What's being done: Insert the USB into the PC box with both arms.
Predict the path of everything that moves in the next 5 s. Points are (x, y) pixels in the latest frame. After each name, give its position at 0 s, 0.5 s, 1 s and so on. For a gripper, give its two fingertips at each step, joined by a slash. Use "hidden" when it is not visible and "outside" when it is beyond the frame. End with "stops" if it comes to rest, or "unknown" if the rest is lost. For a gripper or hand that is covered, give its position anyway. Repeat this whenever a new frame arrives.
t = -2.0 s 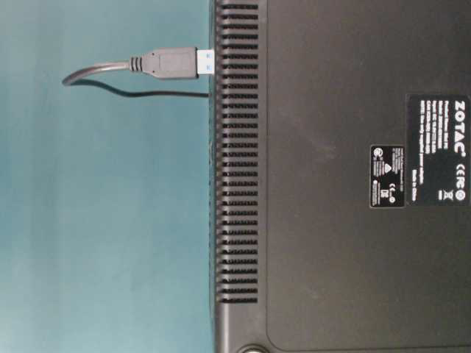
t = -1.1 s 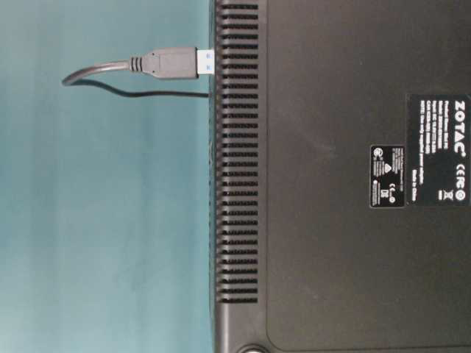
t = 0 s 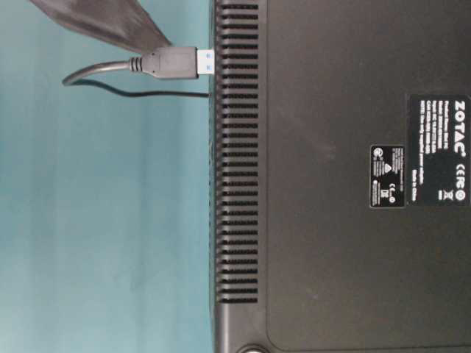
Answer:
black USB cable plug: (175, 63) (175, 63) (175, 63) (175, 63) (169, 66) (133, 83) (152, 138) (165, 152) (166, 155) (166, 155) (173, 153)
black robot gripper: (152, 51)/(169, 53) (150, 61)/(168, 66) (155, 69)/(171, 75) (171, 73)/(181, 77) (175, 75)/(178, 76) (140, 91)/(145, 89) (162, 147)/(165, 143) (176, 160)/(177, 155) (177, 164)/(179, 159) (178, 165)/(179, 160) (186, 162)/(186, 157)

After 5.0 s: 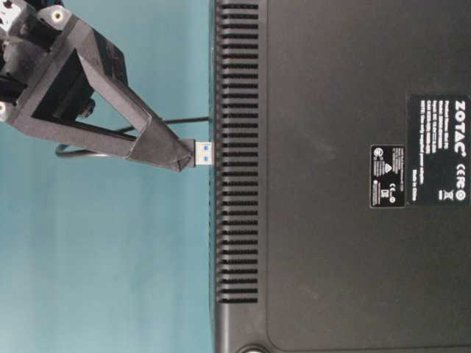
black robot gripper: (186, 162)/(187, 157) (189, 164)/(189, 159) (192, 166)/(193, 160) (199, 166)/(198, 161) (202, 167)/(200, 161) (207, 169)/(201, 161) (190, 163)/(188, 160) (137, 161)/(143, 159) (129, 173)/(134, 168) (134, 170)/(138, 163) (139, 168)/(142, 160)

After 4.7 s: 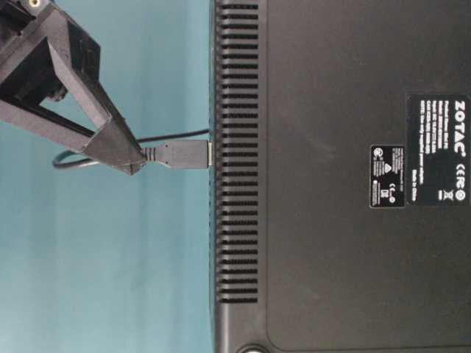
black robot gripper: (138, 167)/(142, 160) (139, 168)/(143, 161) (140, 170)/(143, 162) (140, 171)/(145, 163) (141, 171)/(146, 163) (142, 172)/(147, 164) (131, 137)/(136, 130) (120, 100)/(124, 94) (114, 69)/(117, 63) (117, 47)/(121, 42) (115, 27)/(119, 22)

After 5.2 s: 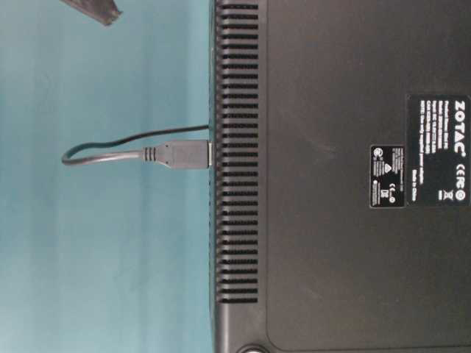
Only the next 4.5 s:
black robot gripper: (112, 20)/(117, 15) (101, 23)/(107, 18) (95, 16)/(101, 11) (99, 16)/(105, 11) (105, 15)/(110, 10) stops

